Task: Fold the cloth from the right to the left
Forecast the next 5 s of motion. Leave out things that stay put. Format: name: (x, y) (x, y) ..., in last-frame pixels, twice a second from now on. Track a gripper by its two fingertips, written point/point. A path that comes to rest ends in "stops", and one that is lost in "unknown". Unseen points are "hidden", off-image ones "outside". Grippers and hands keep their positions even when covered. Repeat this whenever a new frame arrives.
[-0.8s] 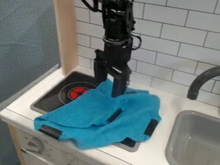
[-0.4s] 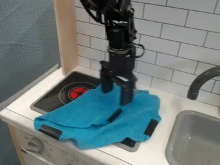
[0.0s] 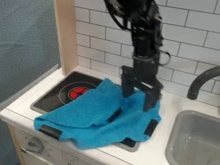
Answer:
blue cloth: (104, 116) (104, 116) (104, 116) (105, 116) (105, 116) (107, 118) (101, 116) (96, 114) (93, 110) stops
black robot gripper: (127, 96)/(148, 110) (138, 111)/(158, 126) (144, 120)/(162, 135) (146, 123)/(158, 134) (150, 128)/(155, 132) (154, 128)/(158, 130) (137, 111)/(141, 112) (115, 96)/(119, 97) (99, 91)/(103, 91) (90, 90)/(100, 91) (86, 86)/(105, 93)

